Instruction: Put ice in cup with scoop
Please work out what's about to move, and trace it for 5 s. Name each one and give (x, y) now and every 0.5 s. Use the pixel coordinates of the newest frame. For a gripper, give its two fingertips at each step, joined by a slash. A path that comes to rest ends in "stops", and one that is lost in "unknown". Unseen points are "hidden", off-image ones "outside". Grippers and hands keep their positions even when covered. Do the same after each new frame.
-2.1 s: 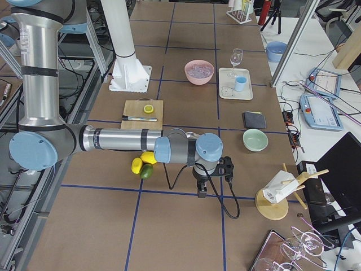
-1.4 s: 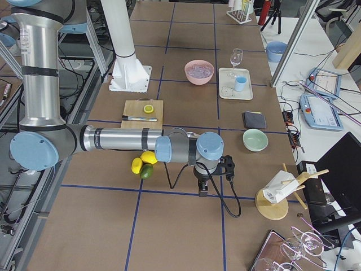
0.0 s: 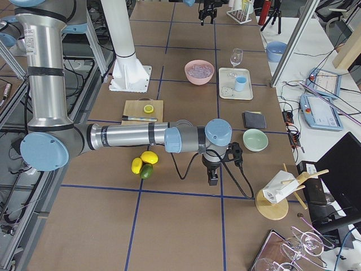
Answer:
metal scoop: hidden hidden (192, 140) (192, 140) (192, 140) (192, 140) (193, 139) (193, 138) (201, 128) (211, 114) (218, 103)
robot's left gripper: (211, 25)/(202, 27) (208, 44)/(197, 44) (206, 53)/(195, 53) stops
robot's right gripper: (207, 162)/(210, 181) (209, 148)/(211, 165) (201, 131)/(201, 147) (188, 126)/(186, 141) (178, 130)/(175, 143) (174, 134)/(172, 146) (174, 136)/(172, 145) (173, 138)/(173, 141) (181, 126)/(181, 129) (193, 112)/(194, 115) (198, 107)/(198, 110)

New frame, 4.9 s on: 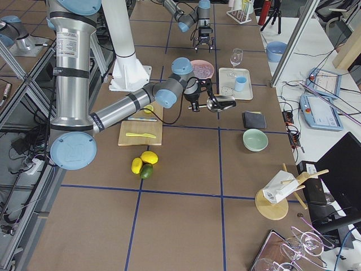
metal scoop: (218, 104) (218, 102) (217, 99) (216, 95) (213, 89) (210, 83) (208, 77) (208, 73) (205, 72) (202, 72) (201, 71)
robot's left gripper: (209, 53)/(197, 54) (209, 54)/(197, 54) (209, 54)/(197, 54) (209, 54)/(197, 54) (209, 54)/(197, 54) (209, 54)/(197, 54) (207, 56)/(195, 56) (205, 59)/(194, 59) (207, 61)/(196, 62) (206, 63)/(195, 63) (205, 64)/(193, 64)
robot's right gripper: (197, 108)/(197, 112) (198, 108)/(199, 111) (200, 108)/(202, 111) (201, 106)/(204, 107) (202, 99)/(205, 101) (202, 94)/(205, 95) (203, 88)/(206, 88) (203, 80)/(206, 81) (201, 76)/(205, 77) (197, 77)/(200, 77) (197, 75)/(200, 76)

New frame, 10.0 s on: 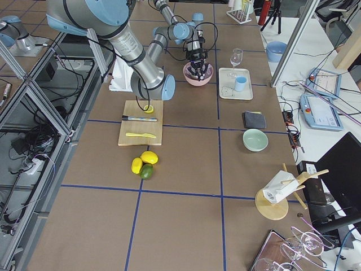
metal scoop: (197, 73) (198, 76) (199, 78) (200, 81) (202, 81) (205, 80) (212, 79) (220, 79) (232, 82) (235, 83) (237, 82)
robot's left gripper: (202, 65)/(190, 65) (202, 66)/(190, 65) (202, 65)/(190, 65) (202, 65)/(190, 65) (202, 65)/(190, 65) (202, 64)/(190, 63) (202, 59)/(190, 59) (211, 49)/(199, 50) (219, 34)/(209, 37) (223, 14)/(214, 18) (223, 5)/(215, 10)
robot's right gripper: (200, 83)/(203, 82) (201, 87)/(204, 86) (200, 92)/(203, 91) (201, 94)/(204, 93) (202, 95)/(206, 94) (205, 92)/(208, 92) (209, 90)/(213, 90) (218, 92)/(222, 92) (226, 94)/(229, 95) (228, 97)/(231, 98) (230, 93)/(233, 95)

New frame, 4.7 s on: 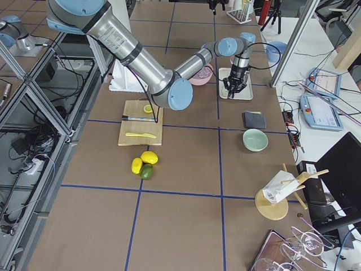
metal scoop: (236, 84) (237, 82) (237, 80) (238, 78) (238, 77) (239, 76) (239, 74) stops
robot's right gripper: (228, 97)/(232, 98) (229, 93)/(232, 94) (226, 91)/(230, 92) (227, 88)/(230, 89) (228, 85)/(231, 86) (229, 85)/(232, 86) (230, 83)/(233, 84) (230, 82)/(234, 83) (231, 82)/(234, 83) (231, 82)/(235, 83) (231, 79)/(235, 80)

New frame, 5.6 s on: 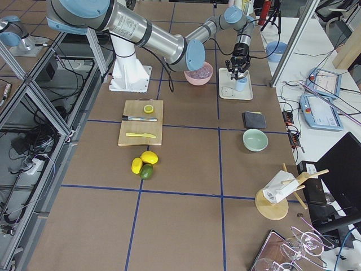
metal scoop: (240, 73) (238, 81) (236, 88) (230, 100) (222, 115) (213, 130) (204, 138) (199, 142) (198, 143) stops
robot's left gripper: (223, 4)/(216, 9) (223, 5)/(216, 9) (222, 5)/(215, 9) (218, 2)/(213, 7) outside/(208, 4) outside/(206, 4) stops
robot's right gripper: (231, 80)/(235, 80) (231, 88)/(234, 88) (225, 101)/(229, 102) (212, 115)/(214, 117) (201, 128)/(202, 130) (190, 140)/(190, 142) (179, 143)/(179, 146) (176, 144)/(176, 147) (173, 144)/(173, 147) (173, 140)/(172, 147) (189, 128)/(189, 143)

